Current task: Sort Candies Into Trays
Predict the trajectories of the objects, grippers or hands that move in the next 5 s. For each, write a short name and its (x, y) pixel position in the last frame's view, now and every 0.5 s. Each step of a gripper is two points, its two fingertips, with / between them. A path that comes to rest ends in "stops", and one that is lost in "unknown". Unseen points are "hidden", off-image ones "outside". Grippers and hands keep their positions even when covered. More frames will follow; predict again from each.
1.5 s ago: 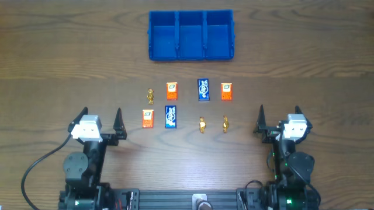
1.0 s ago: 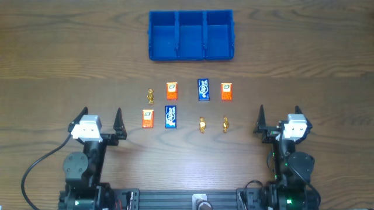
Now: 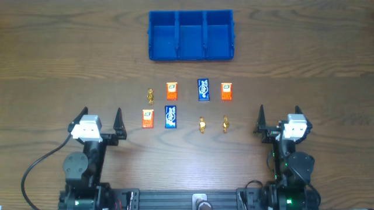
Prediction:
orange Tic Tac box: (148, 118) (148, 118) (148, 118) (148, 118) (148, 118) (148, 118) (148, 118) (149, 110) (157, 69) (165, 27) (160, 27)
robot's left gripper: (91, 104)/(123, 107) (89, 105)/(121, 109) (124, 96)/(151, 99) (138, 113)/(164, 114) (138, 115)/(162, 116) (142, 113)/(161, 114) (144, 113)/(160, 114) (148, 114)/(157, 114) (150, 45)/(161, 44) (165, 18)/(175, 17) (159, 19)/(169, 18)

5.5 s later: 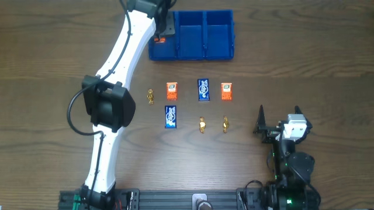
orange Tic Tac box: (160, 33) (164, 47) (164, 47) hidden (164, 47) stops
orange Tic Tac box: (172, 91) (172, 91) (172, 91) (172, 91) (172, 91) (172, 91) (172, 91) (172, 90) hidden (162, 39) (163, 43)
robot's left gripper: (160, 27)/(169, 26) (161, 32)/(173, 32) (159, 29)/(187, 30) (170, 80)/(196, 83) (168, 90)/(192, 91) (167, 90)/(189, 90) (174, 92)/(183, 92) (171, 83)/(180, 82) (153, 18)/(163, 16) (163, 36)/(172, 36) (158, 34)/(178, 34)

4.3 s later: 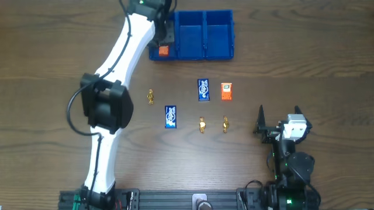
orange Tic Tac box: (162, 38) (163, 41) (164, 45) stops
orange Tic Tac box: (227, 91) (227, 91) (227, 91) (227, 91) (227, 91) (227, 91) (228, 92) (228, 90) (227, 89) hidden (166, 38)
robot's left gripper: (162, 37)/(171, 36) (163, 35)/(172, 35) (156, 34)/(183, 33) (216, 69)/(243, 73) (223, 81)/(248, 83) (224, 89)/(246, 91) (226, 91)/(242, 92) (231, 90)/(239, 91) (211, 53)/(221, 53) (171, 24)/(181, 23) (163, 28)/(172, 27)

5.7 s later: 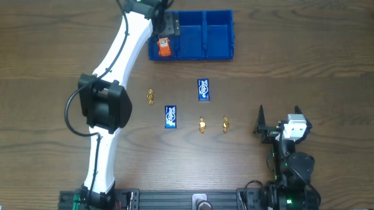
robot's left gripper: (153, 26)/(178, 24) outside (56, 63)/(97, 59) (67, 96)/(103, 97) (78, 101)/(110, 101) (83, 106)/(114, 105) stops
robot's right gripper: (262, 106)/(295, 106) (262, 106)/(295, 106) (262, 106)/(295, 106) (262, 106)/(295, 106) (262, 106)/(295, 106) (262, 106)/(295, 106) (262, 106)/(295, 106) (262, 106)/(295, 106) (258, 103)/(289, 102) (232, 83)/(260, 78) (176, 97)/(204, 92)

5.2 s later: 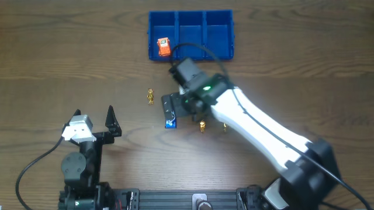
blue Eclipse gum pack: (171, 117) (171, 117) (171, 117) (171, 117) hidden hidden hidden hidden (194, 46) stops
robot's right gripper: (165, 109)/(193, 104) (158, 122)/(184, 118) (159, 121)/(185, 118) (163, 121)/(180, 119) (167, 119)/(175, 118) (185, 41)/(195, 41) (187, 30)/(195, 30) (189, 32)/(197, 32) (180, 37)/(205, 36) (195, 52)/(223, 50) (197, 89)/(221, 87)

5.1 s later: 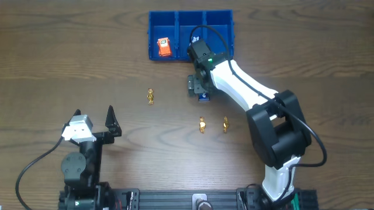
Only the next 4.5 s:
blue Eclipse gum pack: (203, 90) (203, 90) hidden hidden hidden hidden hidden (183, 44) stops
robot's right gripper: (195, 89)/(219, 87) (195, 93)/(212, 93) (199, 93)/(207, 93) (190, 42)/(200, 42) (186, 29)/(195, 30) (187, 30)/(196, 31) (185, 32)/(201, 32) (182, 39)/(205, 38) (134, 76)/(160, 72) (143, 101)/(163, 98)

